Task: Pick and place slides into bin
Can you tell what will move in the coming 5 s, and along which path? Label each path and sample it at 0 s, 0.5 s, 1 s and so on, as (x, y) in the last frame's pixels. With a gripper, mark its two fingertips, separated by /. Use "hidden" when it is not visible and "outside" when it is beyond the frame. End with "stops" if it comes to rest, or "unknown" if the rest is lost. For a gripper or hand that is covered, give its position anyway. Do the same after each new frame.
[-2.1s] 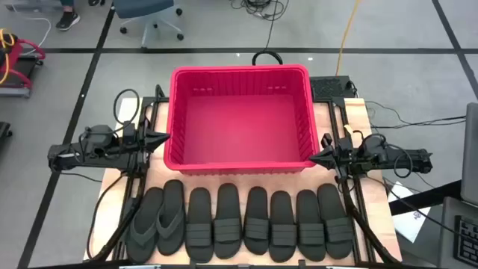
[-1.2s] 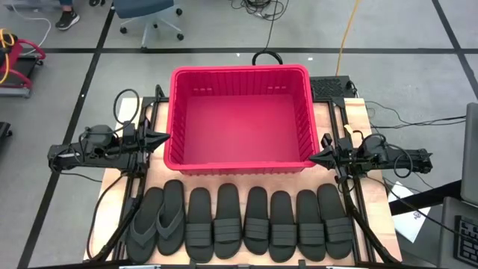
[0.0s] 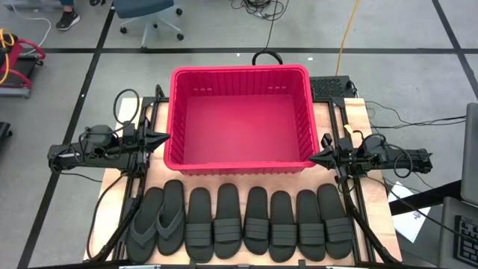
robot's right gripper: (310, 159)/(310, 159) (310, 159)/(310, 159) (310, 159)/(310, 159) (310, 159)/(310, 159) (315, 159)/(314, 153) (324, 197)/(318, 189) (336, 211)/(331, 202) (342, 226)/(336, 218) (337, 231)/(334, 224) (338, 232)/(338, 232) (338, 233)/(338, 233)

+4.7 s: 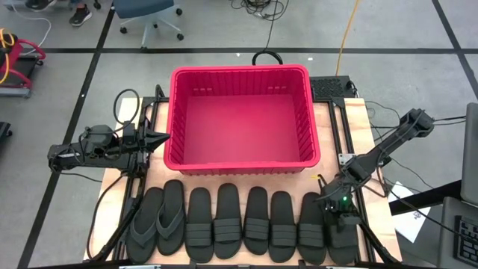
black slide sandal: (339, 226) (340, 223) (339, 225) (326, 226) (299, 142) (301, 111) (291, 114) (285, 118) (285, 122) (284, 126) (284, 126)
robot's right gripper: (339, 235)/(339, 234) (339, 231)/(339, 231) (342, 232)/(342, 231) (329, 235)/(329, 235) (289, 160)/(289, 160) (302, 111)/(302, 111) (289, 122)/(289, 122) (286, 128)/(286, 128) (285, 127)/(284, 124) (286, 122)/(285, 117) (266, 120)/(266, 119)

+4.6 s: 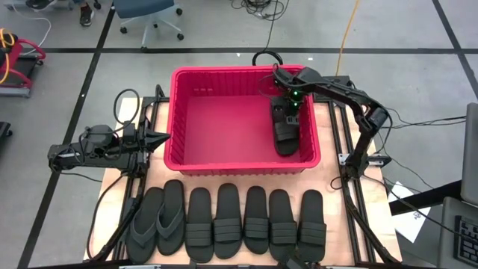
robot's right gripper: (284, 121)/(284, 115) (263, 116)/(263, 115) (263, 118)/(263, 118) (269, 118)/(269, 118) (274, 114)/(274, 114) (265, 112)/(265, 112) (310, 165)/(310, 165) (326, 207)/(325, 206) (324, 224)/(319, 216) (318, 230)/(315, 224) (319, 234)/(316, 227)

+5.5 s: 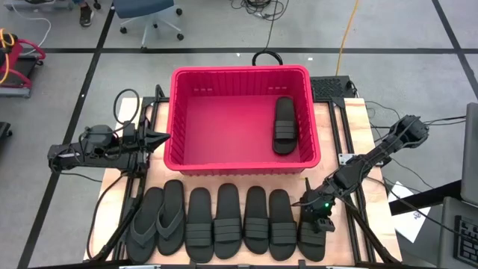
black slide sandal: (312, 226) (316, 234) (313, 179) (308, 108) (287, 97) (268, 114) (264, 119) (264, 121) stops
robot's right gripper: (315, 235)/(313, 229) (319, 241)/(319, 241) (318, 226)/(318, 226) (305, 99)/(305, 99) (285, 109)/(285, 109) (269, 128)/(269, 128) (266, 131)/(266, 131) (266, 131)/(266, 131) (270, 132)/(269, 132) (268, 129)/(266, 125) (265, 126)/(263, 121)

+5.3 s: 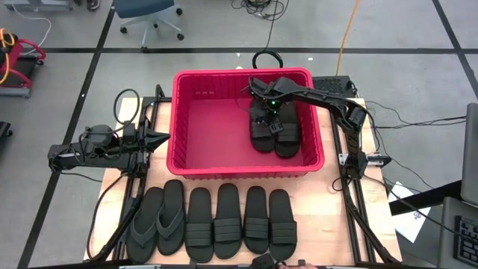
robot's left gripper: (170, 136)/(170, 137) (170, 136)/(170, 137) (170, 136)/(170, 137) (170, 136)/(170, 137) (170, 136)/(170, 137) (170, 136)/(170, 137) (170, 136)/(170, 137) (170, 136)/(170, 137) (170, 135)/(170, 136) (156, 122)/(156, 123) (230, 163)/(230, 163)
robot's right gripper: (265, 126)/(263, 121) (245, 124)/(244, 121) (243, 131)/(243, 131) (250, 138)/(250, 138) (246, 132)/(246, 132) (259, 154)/(259, 154) (283, 147)/(283, 147) (292, 149)/(292, 149) (292, 153)/(292, 153) (289, 147)/(289, 147) (298, 148)/(298, 148)

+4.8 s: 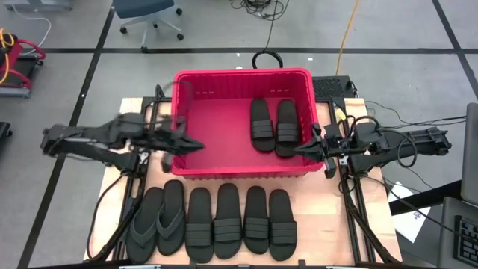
robot's left gripper: (206, 149)/(205, 149) (273, 175)/(273, 175) (269, 216)/(269, 216) (280, 202)/(279, 203) (278, 215)/(277, 216) (262, 226)/(261, 226) (273, 207)/(273, 207) (234, 158)/(234, 159) (218, 163)/(218, 164) (218, 166)/(218, 166) (216, 169)/(216, 170)
robot's right gripper: (294, 150)/(294, 150) (316, 145)/(316, 145) (324, 146)/(324, 146) (321, 143)/(321, 143) (319, 143)/(319, 143) (320, 151)/(320, 151) (319, 161)/(319, 161) (316, 208)/(316, 208) (299, 224)/(298, 222) (293, 231)/(288, 221) (289, 238)/(285, 229)

